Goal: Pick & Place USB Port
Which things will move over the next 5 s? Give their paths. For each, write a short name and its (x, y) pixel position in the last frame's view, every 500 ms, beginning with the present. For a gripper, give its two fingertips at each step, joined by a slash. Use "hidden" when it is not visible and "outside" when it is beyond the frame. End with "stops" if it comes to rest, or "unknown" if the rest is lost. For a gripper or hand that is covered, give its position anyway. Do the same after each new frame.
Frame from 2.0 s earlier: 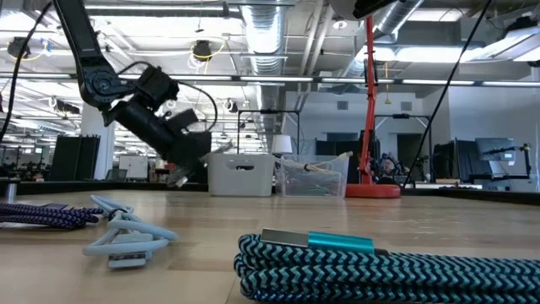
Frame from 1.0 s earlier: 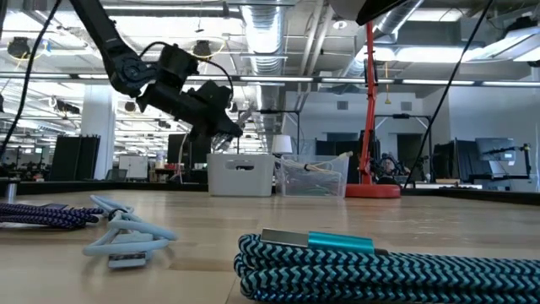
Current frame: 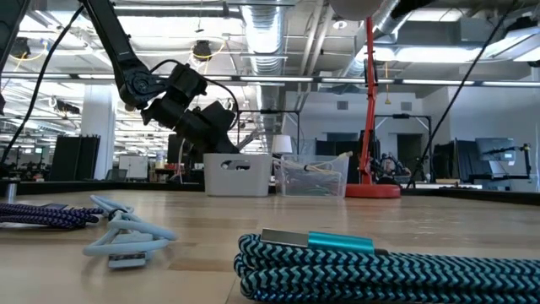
robot's left gripper: (240, 158)/(240, 157) (240, 158)/(241, 158) (237, 157)/(242, 154) (252, 103)/(254, 100) (241, 48)/(242, 43) (240, 56)/(241, 52) (240, 57)/(240, 53) (240, 57)/(240, 53) (239, 64)/(240, 60) stops
robot's right gripper: (390, 18)/(389, 18) (405, 49)/(405, 50) (406, 53)/(406, 54) (406, 55)/(406, 56) (405, 58)/(404, 60) (406, 111)/(403, 114) (485, 154)/(477, 164) outside outside outside outside

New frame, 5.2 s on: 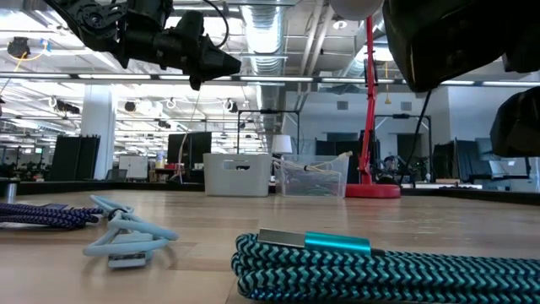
teal braided USB cable: (386, 271) (404, 254) (412, 242) (403, 234) (380, 188) (313, 82) (282, 73) (261, 85) (248, 107) (238, 136) hidden
robot's left gripper: (238, 69)/(239, 65) (238, 69)/(239, 65) (238, 70)/(239, 66) (238, 70)/(239, 66) (238, 70)/(239, 66) (233, 79)/(234, 75) (206, 64)/(206, 64) (167, 67)/(167, 67) (161, 64)/(161, 64) stops
robot's right gripper: outside outside outside outside (454, 210)/(453, 210) (342, 91)/(342, 92) (310, 89)/(310, 89) (277, 103)/(277, 103) (251, 132)/(251, 132) (245, 149)/(245, 149) (241, 152)/(246, 153)

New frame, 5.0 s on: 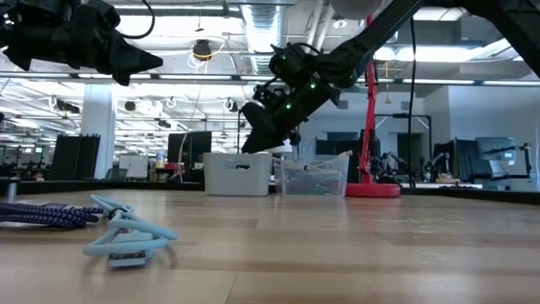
robot's left gripper: (161, 65)/(161, 65) (162, 65)/(161, 64) (163, 71)/(163, 71) (165, 86)/(165, 86) (155, 66)/(154, 66) (135, 108)/(134, 108) (122, 131)/(121, 131) (141, 105)/(140, 105) (142, 99)/(142, 98) (143, 78)/(143, 78) (133, 91)/(133, 91)
robot's right gripper: (241, 152)/(246, 153) (243, 124)/(247, 127) (246, 108)/(248, 113) (274, 78)/(275, 80) (340, 72)/(339, 76) (386, 69)/(383, 75) (385, 73)/(384, 79) (385, 72)/(384, 78) (386, 76)/(385, 82) (388, 82)/(387, 88) (388, 85)/(388, 90)

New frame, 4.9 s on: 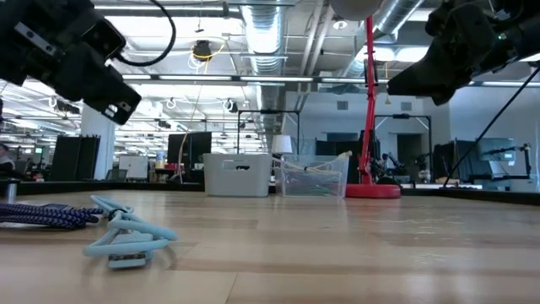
purple braided USB cable: (47, 215) (47, 215) (47, 215) (47, 215) (47, 215) (47, 215) (47, 215) (50, 214) (54, 213) (91, 189) (149, 150)
robot's left gripper: (131, 94)/(130, 93) (109, 90)/(109, 90) (93, 97)/(93, 97) (80, 102)/(63, 94) (45, 122)/(25, 118) (14, 148)/outside (39, 138)/(4, 131) (1, 214)/outside (3, 215)/outside (81, 154)/(77, 153) (195, 91)/(194, 91)
robot's right gripper: (388, 84)/(387, 89) (388, 85)/(388, 91) (388, 86)/(388, 92) (388, 88)/(388, 93) (389, 88)/(389, 94) (388, 89)/(389, 94) (390, 94)/(390, 98) stops

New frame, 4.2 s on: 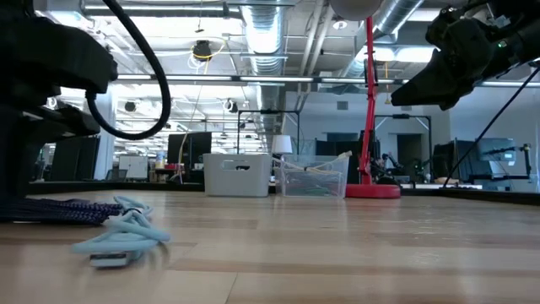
purple braided USB cable: (56, 212) (114, 173) (172, 134) (230, 95) (240, 137) (241, 149) hidden hidden hidden hidden hidden
robot's left gripper: (9, 212)/(1, 213) (143, 98)/(140, 97) (225, 85)/(225, 85) (235, 93)/(235, 93) (242, 137)/(242, 137) (244, 151)/(245, 150) (248, 141)/(252, 138) (232, 91)/(230, 88) (192, 69)/(182, 62) (193, 102)/(178, 106) (174, 121)/(140, 129)
robot's right gripper: (391, 97)/(391, 101) (391, 97)/(391, 101) (391, 97)/(391, 101) (391, 96)/(391, 100) (391, 95)/(391, 100) (391, 96)/(391, 100) (391, 96)/(391, 100) (390, 97)/(390, 101) (389, 94)/(389, 99) (384, 87)/(384, 92) (384, 87)/(385, 93)

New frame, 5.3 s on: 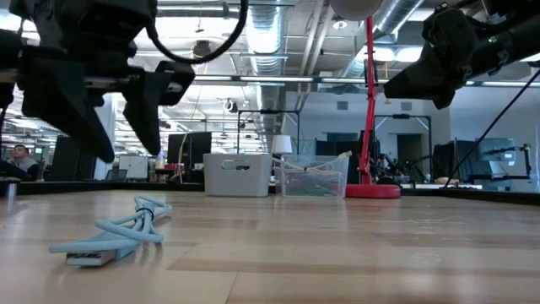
light blue USB cable: (117, 233) (139, 232) (174, 228) (238, 177) (271, 98) (281, 52) (283, 30) (284, 12) (280, 16) (288, 20) (338, 31)
robot's left gripper: (153, 148)/(111, 155) (150, 202)/(109, 214) (149, 209)/(144, 210) (169, 186)/(168, 186) (229, 87)/(229, 87) (256, 53)/(256, 53) (266, 25)/(266, 25) (267, 20)/(267, 19) (267, 22)/(267, 21) (265, 32)/(265, 32) (226, 34)/(225, 33)
robot's right gripper: (384, 87)/(385, 93) (384, 87)/(385, 93) (384, 87)/(385, 93) (384, 87)/(385, 93) (382, 80)/(383, 86) (376, 29)/(372, 40) (357, 14)/(353, 34) (301, 5)/(304, 21) (277, 3)/(280, 10) (279, 19)/(279, 20) (294, 53)/(294, 53)

